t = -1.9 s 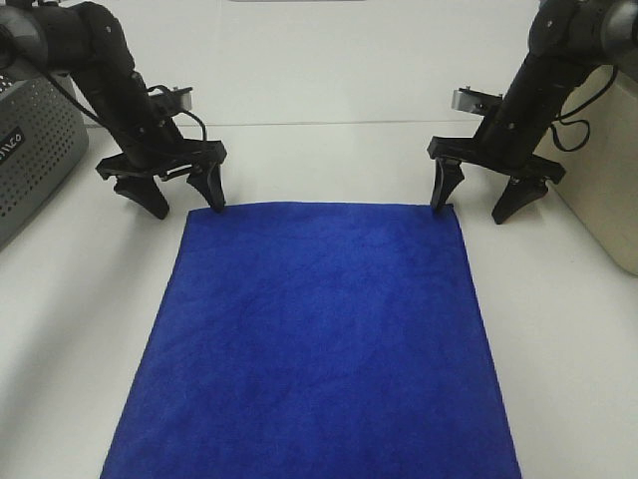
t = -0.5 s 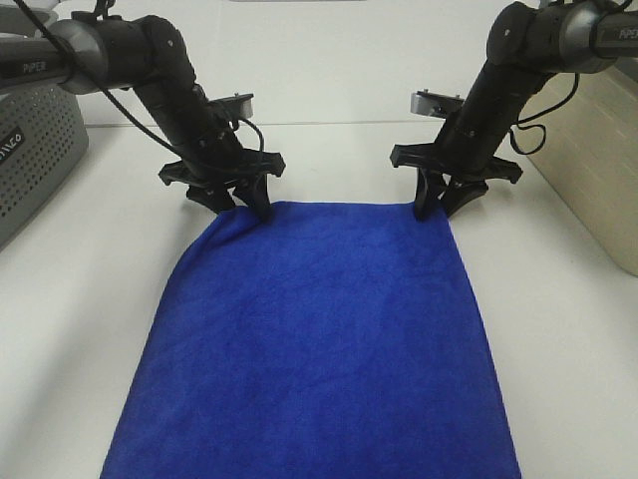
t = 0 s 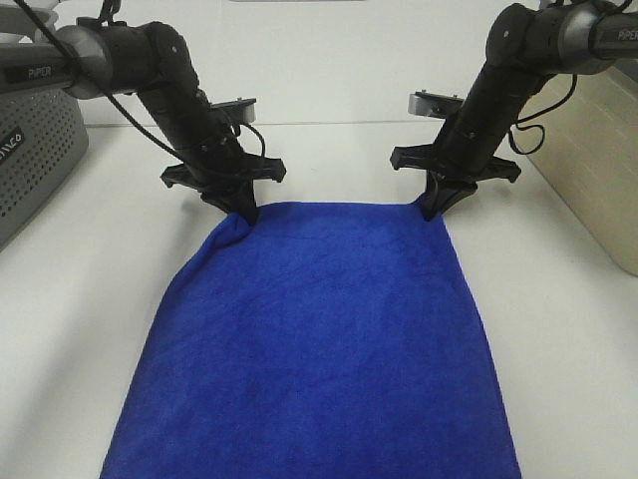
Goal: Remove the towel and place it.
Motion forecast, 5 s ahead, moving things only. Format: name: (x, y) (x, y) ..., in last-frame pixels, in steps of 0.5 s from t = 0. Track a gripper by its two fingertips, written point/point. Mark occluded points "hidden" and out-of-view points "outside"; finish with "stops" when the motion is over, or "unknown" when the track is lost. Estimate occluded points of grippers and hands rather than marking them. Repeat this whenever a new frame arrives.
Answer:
blue towel: (315, 361) (315, 351) (315, 329) (308, 308) (304, 297) (303, 301) (303, 310) (303, 314) stops
left gripper: (247, 221)/(253, 223) (236, 185)/(242, 187) (230, 133)/(236, 134) (237, 95)/(244, 94) (241, 82)/(248, 80) (243, 96)/(250, 94) (246, 122)/(253, 119) (249, 134)/(256, 131) (243, 132)/(251, 129) (218, 120)/(237, 122) (180, 100)/(218, 111)
right gripper: (425, 218)/(430, 219) (424, 185)/(429, 186) (417, 121)/(422, 122) (415, 86)/(420, 88) (414, 69)/(420, 71) (412, 79)/(418, 81) (410, 101)/(416, 104) (407, 116)/(413, 118) (400, 120)/(410, 122) (397, 109)/(419, 111) (400, 85)/(442, 87)

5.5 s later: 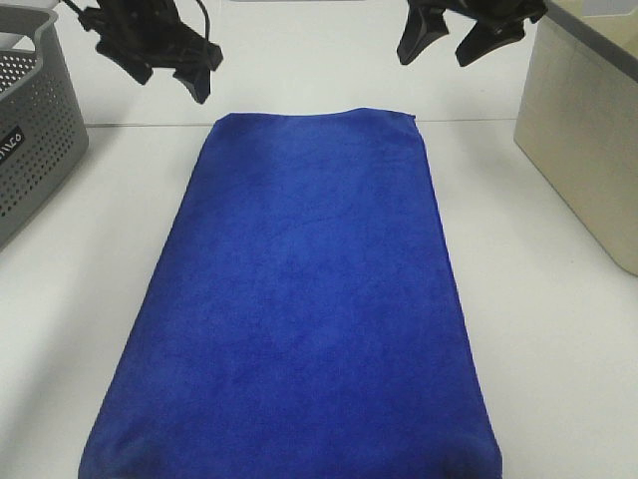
left gripper: (144, 82)/(201, 102) (108, 3)/(176, 20) outside outside outside outside outside outside outside outside outside
right gripper: (404, 63)/(463, 65) (444, 3)/(514, 9) outside outside outside outside outside outside outside outside outside

